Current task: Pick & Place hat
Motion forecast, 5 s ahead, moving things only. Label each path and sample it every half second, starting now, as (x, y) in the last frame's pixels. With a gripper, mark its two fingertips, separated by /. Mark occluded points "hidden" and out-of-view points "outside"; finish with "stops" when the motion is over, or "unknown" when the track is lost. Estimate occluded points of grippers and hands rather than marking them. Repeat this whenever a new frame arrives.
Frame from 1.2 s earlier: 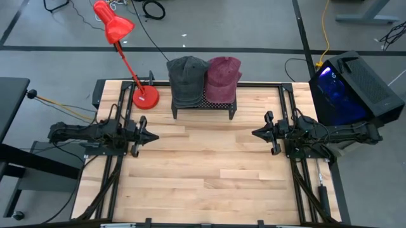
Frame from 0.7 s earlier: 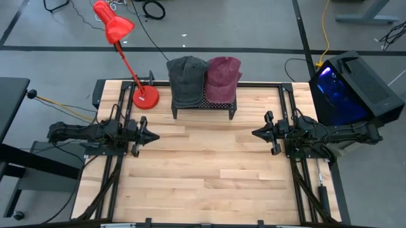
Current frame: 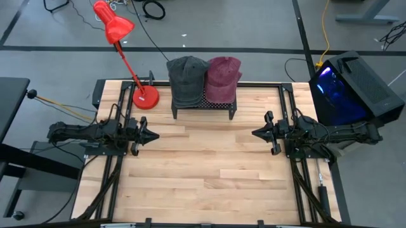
robot's right gripper: (253, 133)/(253, 132) (257, 131)/(257, 130) (259, 132)/(259, 131) (262, 131)/(262, 130) (259, 132)/(259, 131) (256, 136)/(255, 135) stops

